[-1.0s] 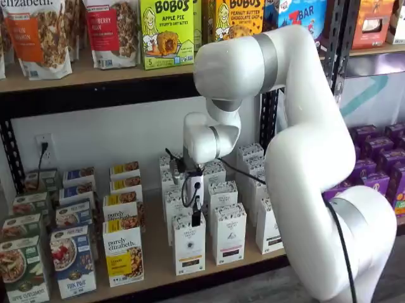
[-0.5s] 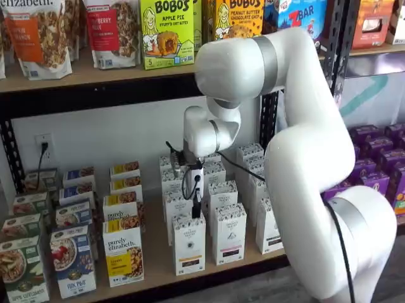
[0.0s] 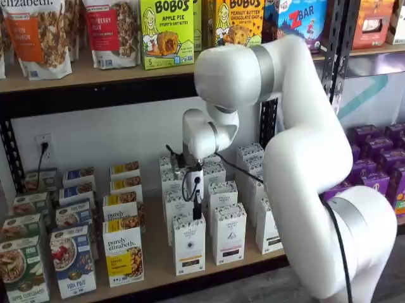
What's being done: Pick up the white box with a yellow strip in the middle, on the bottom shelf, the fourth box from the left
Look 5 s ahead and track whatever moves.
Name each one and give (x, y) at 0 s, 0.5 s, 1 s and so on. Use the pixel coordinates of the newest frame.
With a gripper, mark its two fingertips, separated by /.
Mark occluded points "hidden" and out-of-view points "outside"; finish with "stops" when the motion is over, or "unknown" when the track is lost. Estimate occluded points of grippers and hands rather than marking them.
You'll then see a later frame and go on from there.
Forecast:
white box with yellow strip: (189, 244) (189, 244) (189, 244) (189, 244) (189, 244) (189, 244) (189, 244) (189, 244) (189, 248) (192, 256) (196, 259)
gripper: (196, 216)/(190, 198) (196, 223)/(190, 205) (196, 228)/(191, 210) (197, 233)/(192, 216) (196, 233)/(192, 219) (194, 234)/(190, 221) (193, 234)/(189, 221) (191, 233)/(188, 224) (192, 236)/(189, 227) (195, 242)/(192, 232) (200, 245)/(196, 234)

